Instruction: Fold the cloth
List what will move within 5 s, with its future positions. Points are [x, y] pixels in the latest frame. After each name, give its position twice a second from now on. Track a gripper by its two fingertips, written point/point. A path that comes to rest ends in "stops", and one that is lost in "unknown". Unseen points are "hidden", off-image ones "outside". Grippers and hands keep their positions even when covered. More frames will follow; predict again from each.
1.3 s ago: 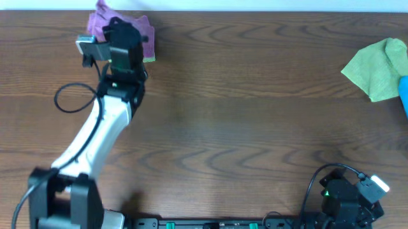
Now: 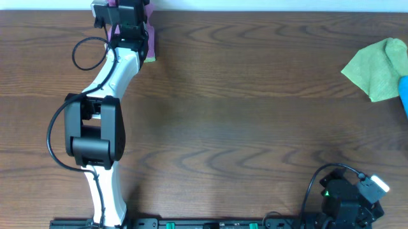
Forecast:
folded purple cloth: [127, 6] [132, 21] [134, 30] [134, 34] [130, 37] stops
robot's left gripper: outside [130, 7]/[130, 6] [133, 19]/[133, 19] [123, 29]/[123, 28] [117, 40]/[117, 35] [121, 52]/[121, 24] [101, 54]/[126, 29] [83, 133]/[119, 123] [98, 171]/[130, 164] stops

